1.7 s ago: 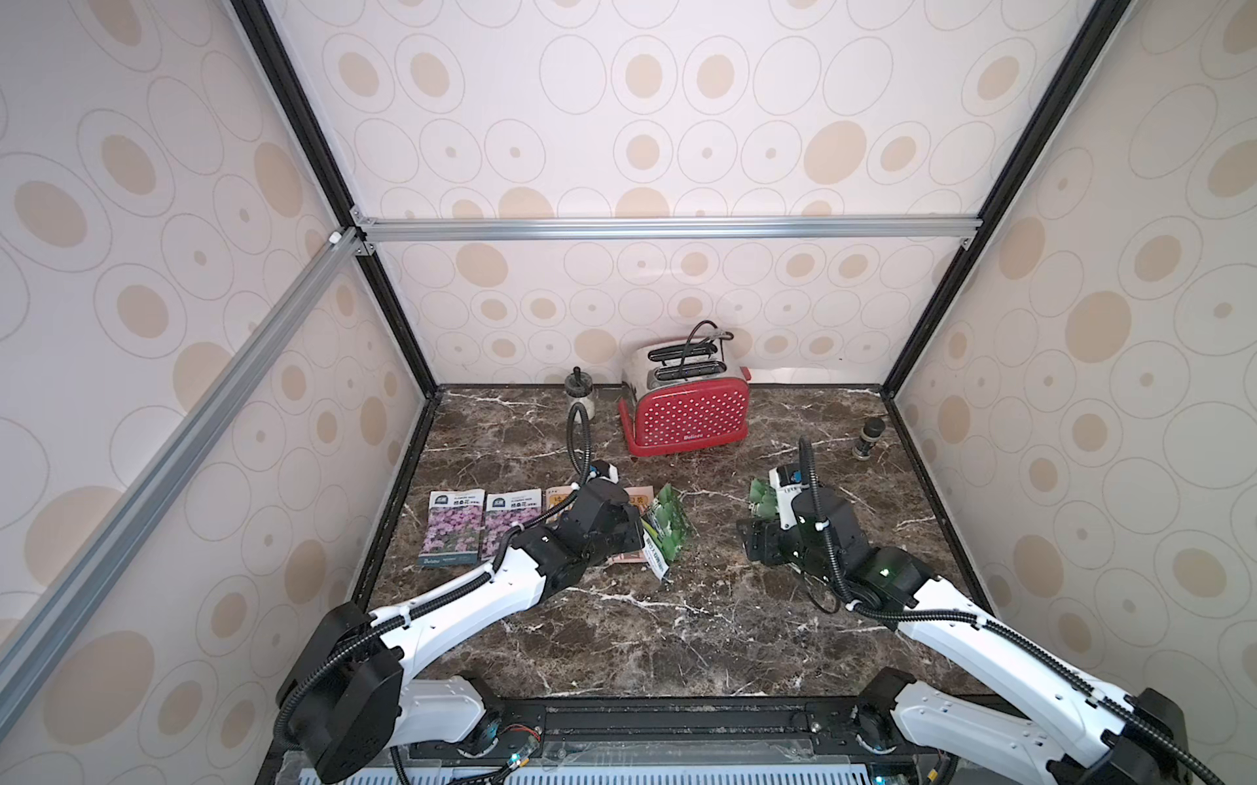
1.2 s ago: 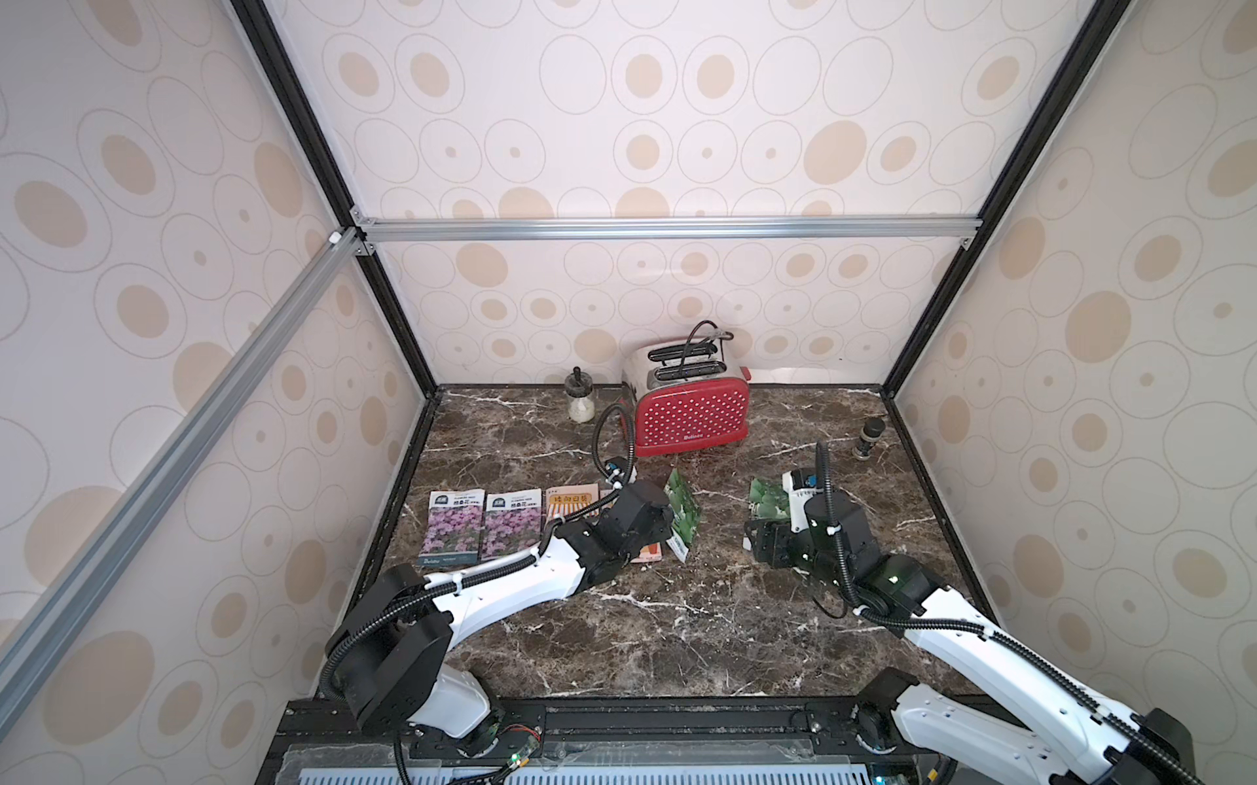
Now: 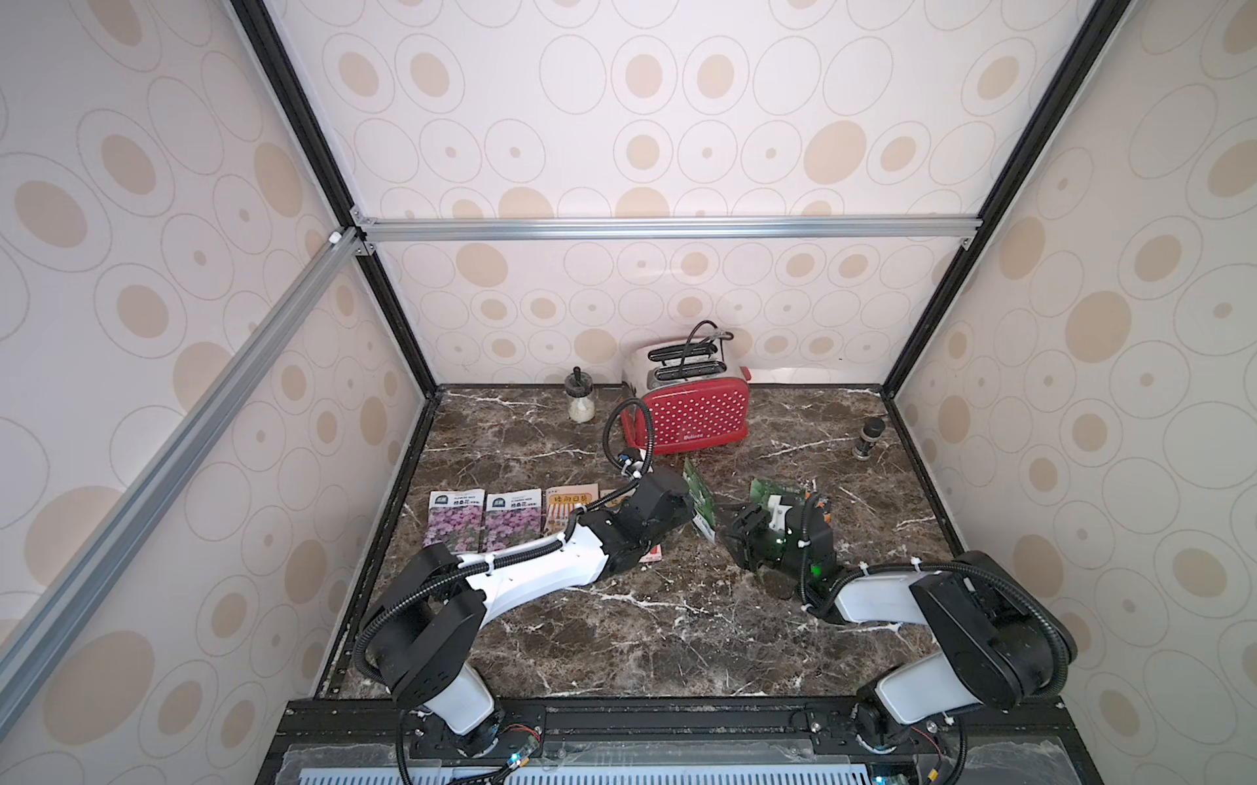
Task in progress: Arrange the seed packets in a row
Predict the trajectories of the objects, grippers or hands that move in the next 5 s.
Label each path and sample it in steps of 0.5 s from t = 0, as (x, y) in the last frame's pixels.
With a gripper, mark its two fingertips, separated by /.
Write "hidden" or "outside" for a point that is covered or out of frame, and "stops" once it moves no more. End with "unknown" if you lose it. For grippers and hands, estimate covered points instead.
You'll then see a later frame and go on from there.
green gourd seed packet: (697, 502) (697, 502) (695, 498) (697, 506) (705, 532) (703, 526) (702, 520) (700, 517) stops
robot's left gripper: (681, 495)/(682, 495) (685, 493)/(686, 493) (686, 492)/(687, 491) (667, 507)/(685, 499) (648, 519)/(674, 512) (644, 519)/(670, 512) (642, 520)/(668, 513) (642, 521)/(668, 514) (643, 521)/(669, 514) (655, 523)/(681, 518) (704, 512)/(730, 513)
robot's right gripper: (714, 508)/(718, 530) (708, 512)/(710, 530) (712, 520)/(712, 520) (711, 518)/(711, 518) (729, 535)/(729, 535) (723, 536)/(723, 536) (724, 528)/(724, 528) (725, 528)/(725, 528) (716, 523)/(724, 527) (728, 504)/(748, 510) (783, 481)/(806, 490)

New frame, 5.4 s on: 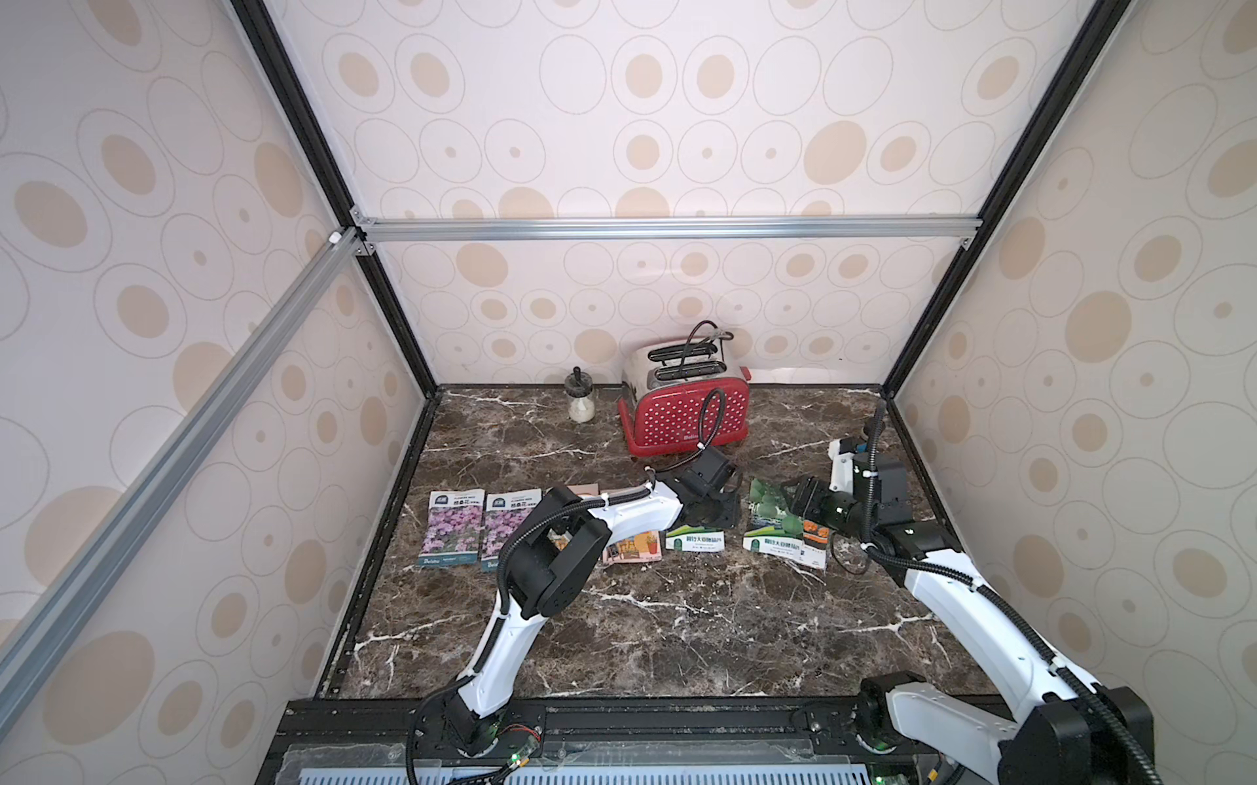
orange marigold seed packet: (803, 528) (803, 528) (803, 528) (803, 528) (803, 528) (803, 528) (803, 528) (800, 527) (796, 526) (809, 507) (816, 501)
robot's left gripper: (714, 512)/(739, 514) (700, 506)/(724, 505) (700, 505)/(724, 501) (732, 491)/(757, 492) (767, 506)/(790, 509) (768, 511)/(791, 515) (758, 508)/(780, 511) (747, 503)/(770, 502) stops
robot's right gripper: (783, 483)/(806, 492) (783, 487)/(805, 496) (782, 491)/(804, 500) (796, 506)/(818, 518) (802, 517)/(821, 533) (804, 518)/(822, 534) (815, 520)/(834, 537) (820, 520)/(838, 536) (822, 532)/(822, 532) (839, 507)/(839, 507) (842, 509)/(842, 509)

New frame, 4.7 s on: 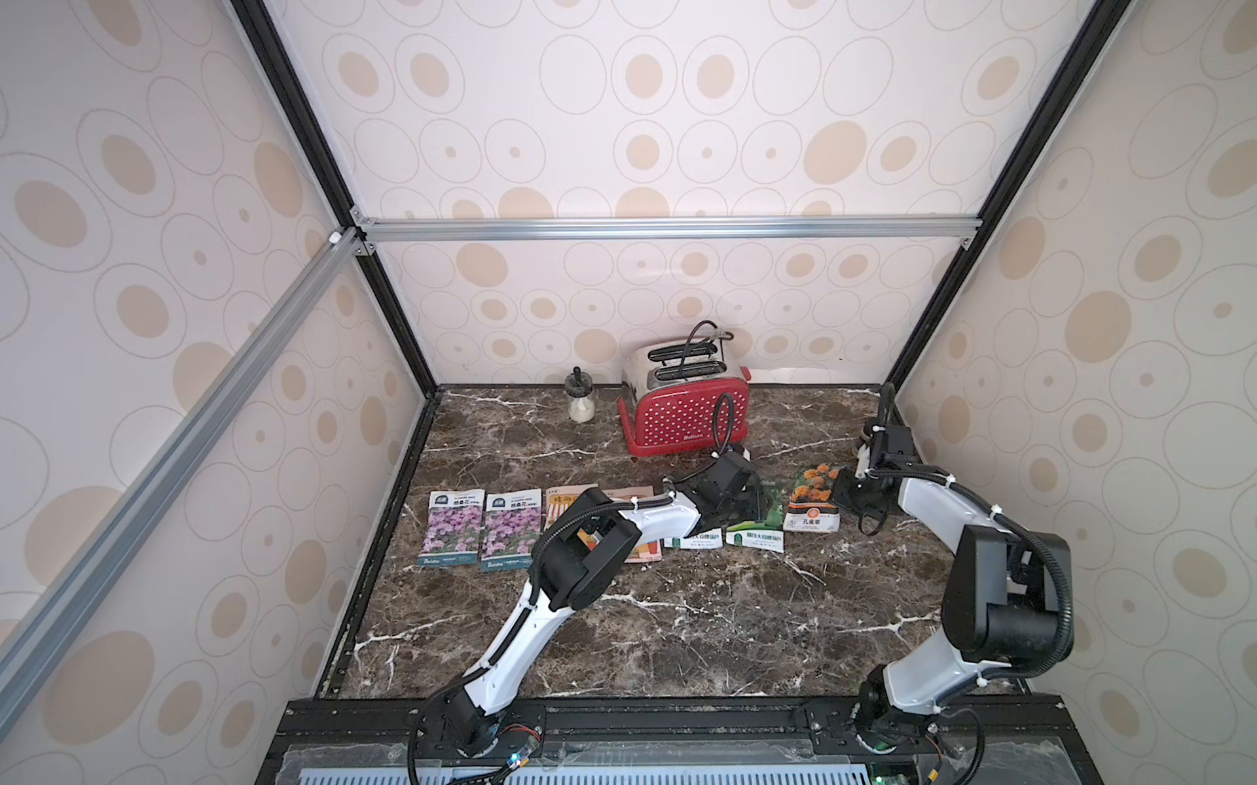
robot's left gripper: (747, 503)/(770, 501) (747, 503)/(770, 501) (749, 504)/(771, 501) (744, 501)/(767, 496) (745, 500)/(769, 495) (753, 481)/(782, 475) (738, 475)/(770, 474) (722, 505)/(754, 506) (717, 509)/(748, 510) (691, 487)/(723, 486) (663, 497)/(695, 495)
robot's right gripper: (842, 498)/(842, 498) (845, 500)/(845, 500) (843, 492)/(871, 497) (842, 483)/(869, 491) (834, 488)/(860, 496) (825, 485)/(849, 494) (794, 500)/(816, 508) (795, 505)/(818, 511) (798, 514)/(821, 519) (753, 488)/(775, 491) (739, 511)/(762, 511)

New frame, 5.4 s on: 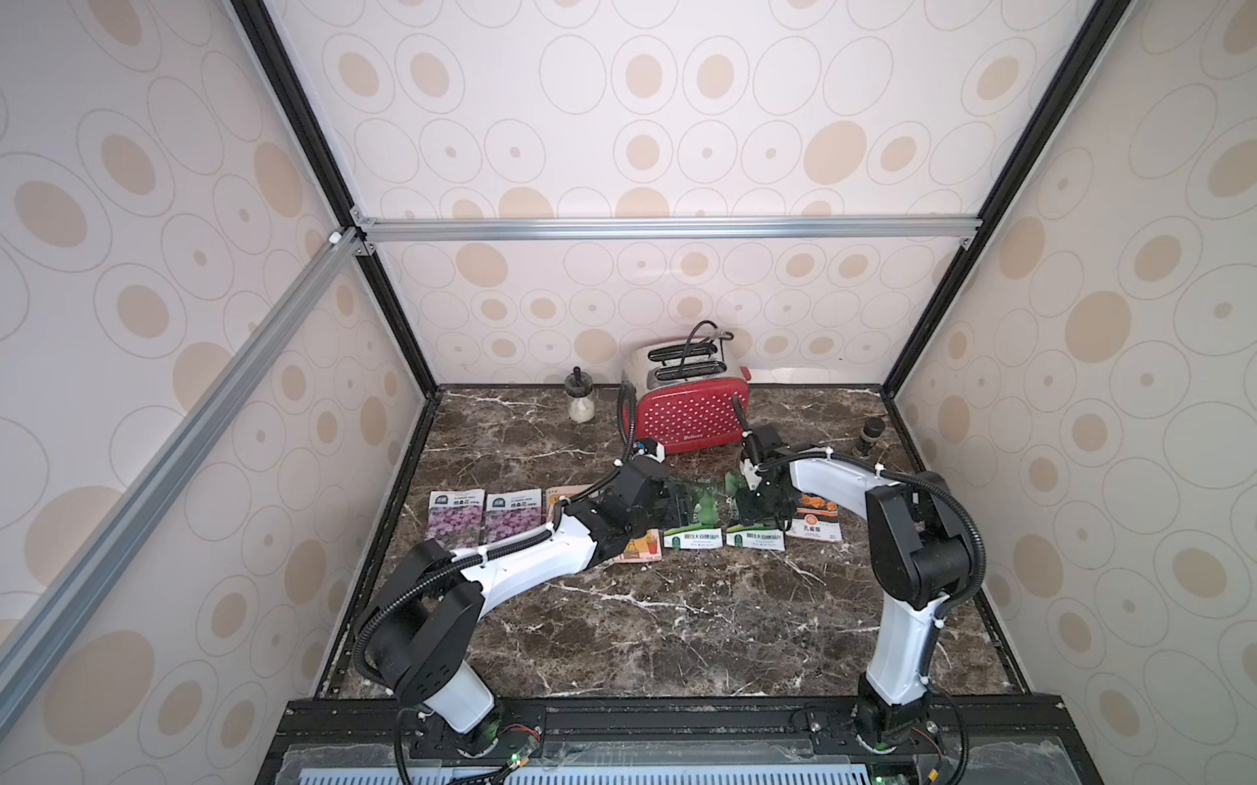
robot's left gripper: (662, 498)/(694, 496) (662, 498)/(694, 496) (662, 502)/(694, 499) (665, 499)/(697, 497) (667, 498)/(699, 497) (671, 501)/(702, 499) (674, 501)/(705, 499) (678, 488)/(711, 488) (547, 437)/(595, 425) (452, 497)/(501, 488) (460, 499)/(508, 495)
robot's right gripper: (741, 518)/(763, 515) (737, 517)/(759, 511) (736, 516)/(757, 507) (740, 509)/(763, 500) (789, 482)/(815, 484) (793, 507)/(819, 512) (794, 510)/(820, 513) (800, 483)/(827, 485) (796, 461)/(844, 460) (815, 479)/(861, 483) (800, 497)/(844, 498)

